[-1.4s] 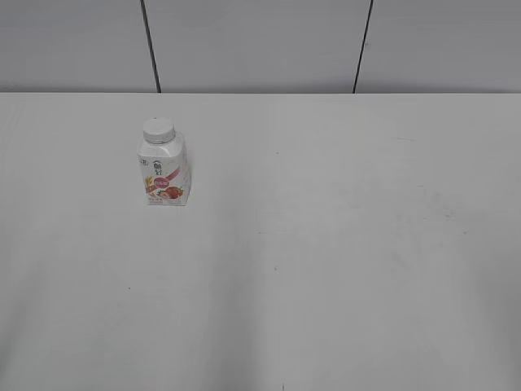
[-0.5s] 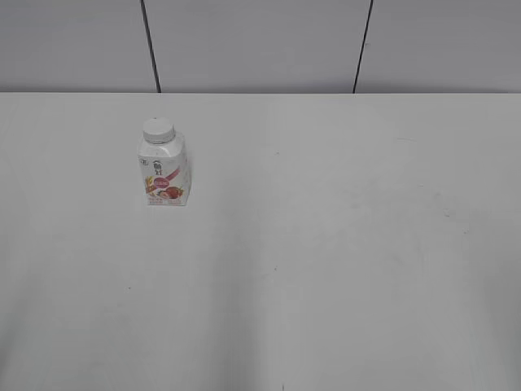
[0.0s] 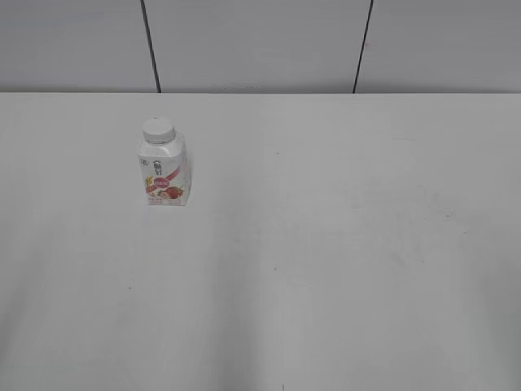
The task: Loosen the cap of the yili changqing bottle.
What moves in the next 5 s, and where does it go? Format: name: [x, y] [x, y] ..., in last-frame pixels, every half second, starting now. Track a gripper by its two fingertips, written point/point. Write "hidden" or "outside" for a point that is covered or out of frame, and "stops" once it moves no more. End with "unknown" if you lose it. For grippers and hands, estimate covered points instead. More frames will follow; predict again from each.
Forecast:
white yogurt bottle: [164, 166] [164, 166] [164, 166] [164, 166] [164, 166] [164, 166] [164, 166] [165, 165] [178, 159] [206, 160] [231, 174]
white bottle cap: [159, 130] [159, 130] [159, 130] [159, 130] [159, 130] [159, 130] [159, 130] [159, 129] [173, 124] [202, 124] [228, 139]
robot's left gripper: outside outside outside [68, 136]/[93, 159] [103, 149]/[111, 173] [126, 149]/[131, 177] [166, 160]/[168, 188] [182, 167]/[181, 192] [185, 170]/[184, 189] [246, 157]/[246, 178] [289, 172]/[294, 194]

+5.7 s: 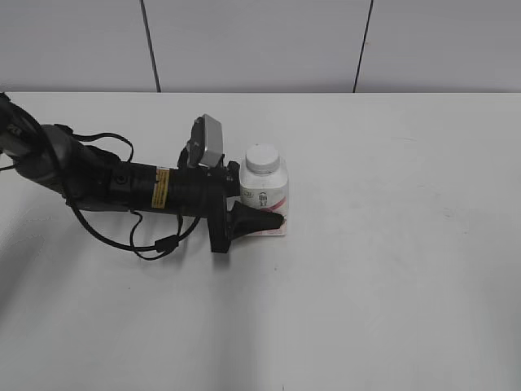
robot's right gripper: outside outside outside outside outside outside outside [393, 92]/[430, 97] [307, 130]/[343, 136] [259, 137]/[293, 143] [252, 144]/[286, 150]

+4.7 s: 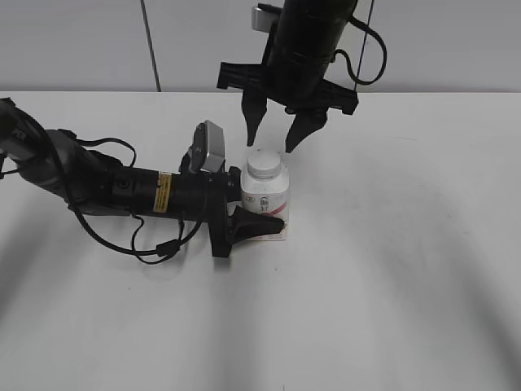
robot's right gripper: [251, 143]/[285, 149] [251, 147]/[287, 152] [243, 148]/[290, 154] [237, 165]/[282, 171] [241, 166]/[279, 170] [247, 167]/[279, 169] [246, 171]/[274, 165] [248, 176]/[267, 161] [252, 179]/[260, 159] [257, 180]/[256, 158] [258, 181]/[254, 158]

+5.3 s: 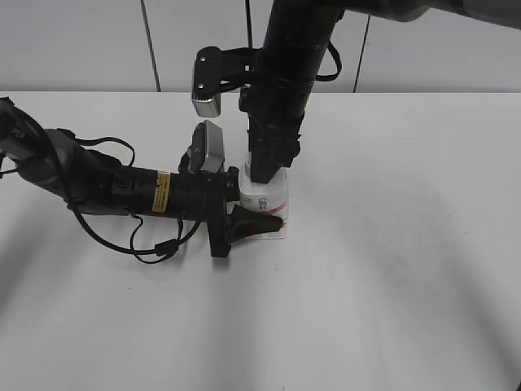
robot's right gripper: [258, 181]/[254, 158] [254, 182]/[250, 155] [254, 180]/[253, 149] [247, 152]/[265, 125] [249, 140]/[289, 130] [247, 136]/[291, 134] [246, 134]/[291, 136] [236, 148]/[281, 154] [237, 154]/[282, 159] [238, 163]/[282, 167] [244, 168]/[277, 171]

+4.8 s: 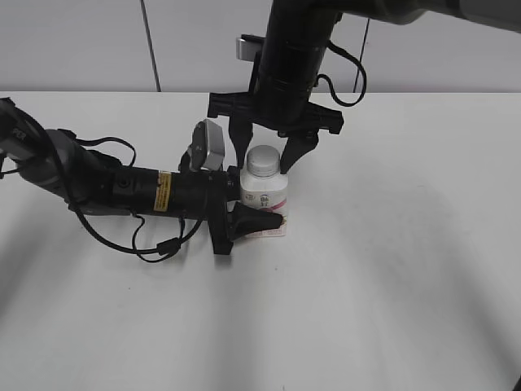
robot's right gripper: [240, 167]/[279, 171] [245, 169]/[277, 169] [253, 177]/[270, 161] [261, 180]/[264, 158] [264, 180]/[260, 157] [264, 180]/[259, 157] [262, 181]/[258, 156] [259, 183]/[254, 153] [256, 161]/[256, 130] [251, 145]/[279, 126] [243, 138]/[284, 135]

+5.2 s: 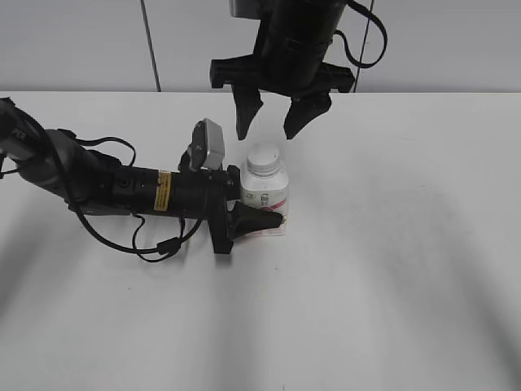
white bottle cap: [263, 157] [263, 157] [263, 157] [263, 156] [265, 156] [265, 156] [264, 156] [263, 150] [262, 137] [288, 108] [325, 100]
robot's right gripper: [242, 137]/[284, 136] [241, 143]/[283, 144] [241, 152]/[282, 153] [241, 169]/[281, 169] [246, 169]/[278, 169] [252, 175]/[274, 162] [261, 179]/[267, 158] [263, 177]/[265, 155] [261, 164]/[264, 142] [282, 124]/[294, 102] [323, 126]/[345, 115]

